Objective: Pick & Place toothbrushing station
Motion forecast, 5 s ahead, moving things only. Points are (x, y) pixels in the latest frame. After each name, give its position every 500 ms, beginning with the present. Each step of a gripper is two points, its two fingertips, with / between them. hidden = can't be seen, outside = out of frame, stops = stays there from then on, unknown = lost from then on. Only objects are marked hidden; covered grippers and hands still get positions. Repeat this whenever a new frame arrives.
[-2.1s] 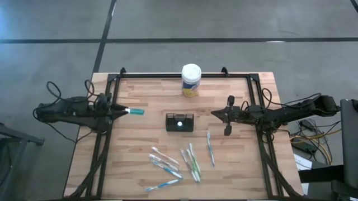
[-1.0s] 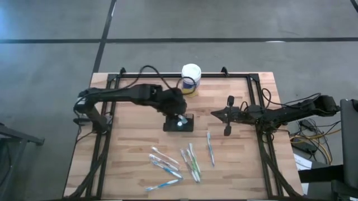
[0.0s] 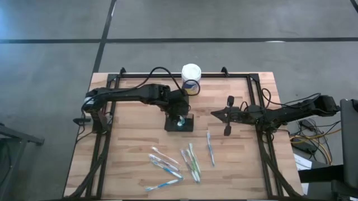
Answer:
robot's left gripper: (182, 115)/(181, 118) (184, 114)/(183, 118) (183, 113)/(182, 117) (179, 116)/(178, 119) (182, 115)/(180, 118) (180, 116)/(178, 119) (178, 117)/(176, 121) (179, 117)/(177, 120) (180, 116)/(177, 119) (177, 117)/(175, 120) (177, 118)/(175, 121)

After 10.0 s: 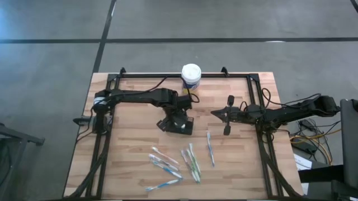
robot's left gripper: (181, 119)/(176, 124) (166, 120)/(166, 121) (154, 101)/(154, 101) (158, 106)/(158, 106) (165, 108)/(165, 108) (166, 112)/(166, 112) (167, 115)/(167, 115) (167, 116)/(167, 116) (164, 114)/(164, 115) (161, 120)/(161, 120) (163, 120)/(163, 120)
robot's right gripper: (211, 112)/(211, 112) (210, 113)/(210, 113) (204, 130)/(204, 130) (191, 149)/(191, 149) (188, 142)/(188, 142) (189, 135)/(189, 135) (190, 132)/(190, 131) (190, 129)/(190, 129) (192, 138)/(192, 138) (201, 123)/(201, 123) (196, 124)/(196, 124)

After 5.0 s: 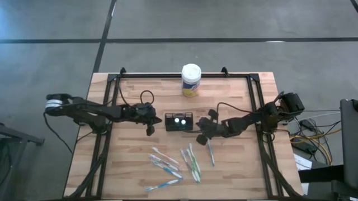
blue and white toothbrush: (210, 149) (210, 149) (210, 149) (210, 149) (210, 149) (210, 149) (210, 149) (210, 149) (210, 149) (210, 149) (210, 141)
robot's left gripper: (164, 120)/(164, 120) (167, 119)/(167, 119) (168, 119)/(168, 119) (168, 118)/(168, 118) (168, 118)/(168, 118) (162, 117)/(162, 117) (147, 112)/(147, 112) (143, 114)/(143, 115) (143, 117)/(143, 118) stops
robot's right gripper: (195, 124)/(195, 124) (193, 125)/(193, 125) (193, 126)/(193, 126) (192, 127)/(192, 127) (193, 128)/(193, 128) (195, 127)/(195, 127) (204, 128)/(204, 128) (216, 141)/(218, 138) (208, 147)/(213, 141) (206, 150)/(211, 144) (211, 148)/(213, 146)

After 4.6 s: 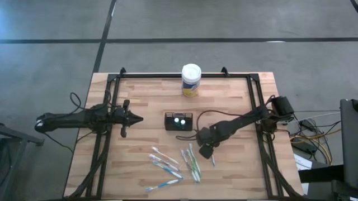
blue and white toothbrush: (210, 149) (210, 139) (209, 130) (210, 115) (211, 112) (205, 111) (197, 110) (190, 110) (189, 112) (188, 113) (188, 115)
robot's right gripper: (207, 151)/(212, 144) (212, 147)/(213, 146) (211, 136)/(211, 136) (210, 113)/(210, 113) (208, 113)/(208, 112) (204, 107)/(204, 106) (191, 107)/(191, 107) (190, 109)/(190, 109) (188, 112)/(188, 112) (187, 114)/(187, 114) (186, 116)/(187, 112)

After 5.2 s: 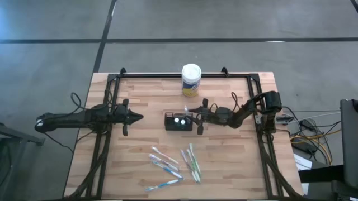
pink and white toothbrush: (166, 156) (166, 156) (166, 156) (166, 156) (166, 156) (166, 156) (166, 156) (167, 154) (166, 137) (166, 125) (167, 117)
robot's left gripper: (143, 117)/(143, 117) (143, 117)/(143, 118) (143, 117)/(143, 118) (143, 117)/(143, 118) (150, 137)/(149, 138) (163, 146)/(160, 153) (164, 150)/(161, 158) (163, 153)/(163, 154) (159, 136)/(159, 136) (159, 116)/(158, 116) (159, 114)/(158, 114)
robot's right gripper: (186, 116)/(187, 111) (191, 114)/(192, 107) (220, 111)/(221, 109) (227, 110)/(227, 110) (224, 112)/(224, 112) (223, 113)/(223, 113) (222, 114)/(222, 113) (222, 114)/(222, 114) (223, 114)/(223, 113) (210, 118)/(210, 112) (186, 125)/(186, 118)

